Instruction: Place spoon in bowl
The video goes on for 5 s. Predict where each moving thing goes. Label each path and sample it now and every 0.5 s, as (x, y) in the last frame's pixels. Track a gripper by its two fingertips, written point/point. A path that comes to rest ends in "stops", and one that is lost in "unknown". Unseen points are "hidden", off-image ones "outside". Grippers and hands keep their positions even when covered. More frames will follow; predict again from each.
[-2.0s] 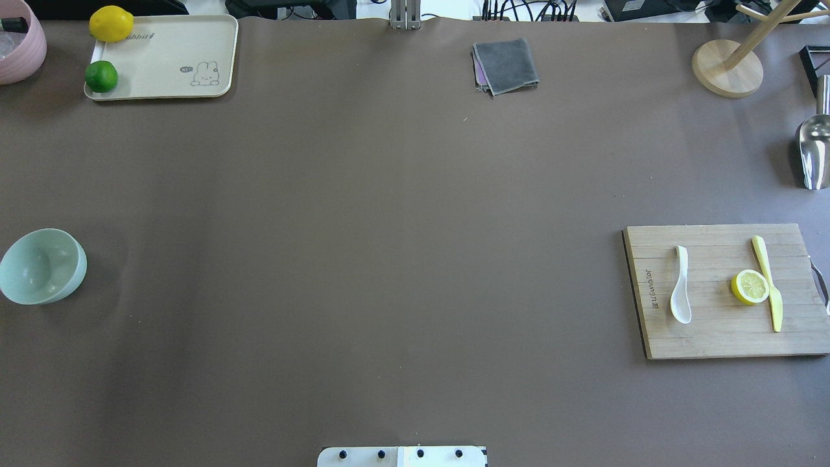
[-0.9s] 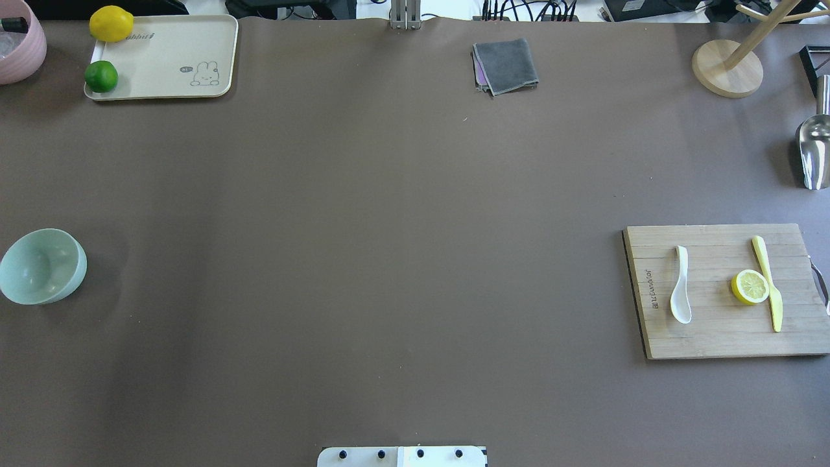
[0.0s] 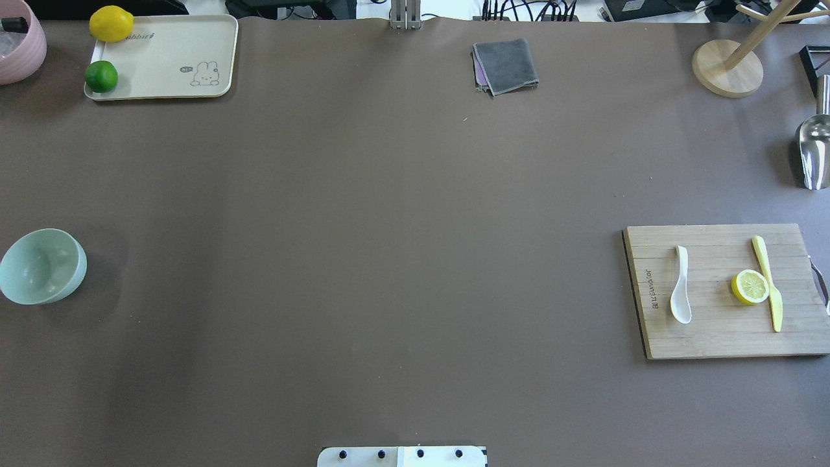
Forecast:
light green bowl: (43, 266) (43, 266) (43, 266) (43, 266) (43, 266) (43, 266) (43, 266) (43, 266) (56, 256) (74, 243) (97, 229)
robot's left gripper: outside outside outside outside outside outside/(6, 238) outside/(24, 252) (2, 255)/(23, 260) (6, 258)/(23, 262) (20, 255)/(22, 256) (66, 226)/(67, 227)
robot's right gripper: outside outside outside outside outside outside outside outside outside outside (809, 212)/outside

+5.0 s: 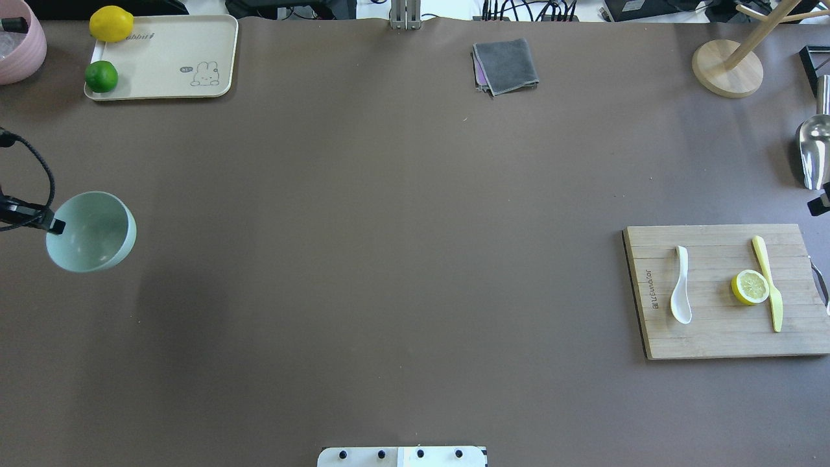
light green bowl: (91, 231) (189, 211) (289, 221) (354, 254) (397, 273) (407, 277) (404, 278) stops
white soup spoon: (681, 287) (681, 287) (681, 287) (681, 287) (681, 287) (681, 287) (682, 288) (682, 289) (590, 278) (497, 269) (425, 269)
robot's left gripper: (61, 228)/(63, 228) (158, 210)/(159, 210) (258, 226)/(260, 226) (332, 259)/(333, 259) (364, 278)/(366, 278) (370, 281)/(372, 281) (369, 281)/(374, 281) (347, 281)/(394, 278) (302, 281)/(355, 280) (216, 259)/(268, 269) (159, 236)/(210, 250)
robot's right gripper: (813, 212)/outside (734, 227)/(784, 229) (709, 246)/(758, 249) (683, 257)/(732, 263) (666, 261)/(712, 267) (654, 262)/(691, 267) (668, 266)/(676, 267) (670, 266)/(673, 267) (614, 243)/(618, 244) (498, 238)/(502, 239) (427, 238)/(431, 239)

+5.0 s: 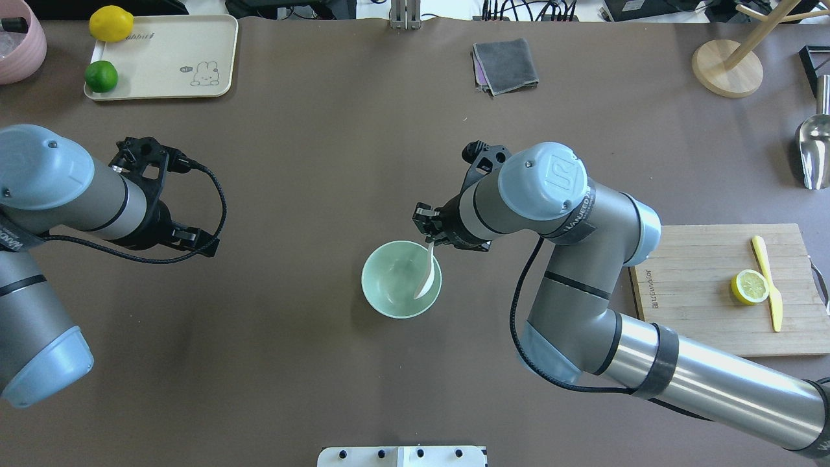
white soup spoon: (427, 270) (406, 263) stops
robot's left gripper: (161, 237)/(212, 251) (151, 231)/(202, 245) (149, 228)/(199, 242) (122, 216)/(173, 231) (21, 197)/(70, 214) outside outside outside outside outside outside
robot's right gripper: (430, 238)/(433, 240) (407, 230)/(411, 232) (408, 220)/(434, 231) (496, 205)/(543, 220) (665, 191)/(711, 197) (816, 196)/outside outside outside outside outside outside

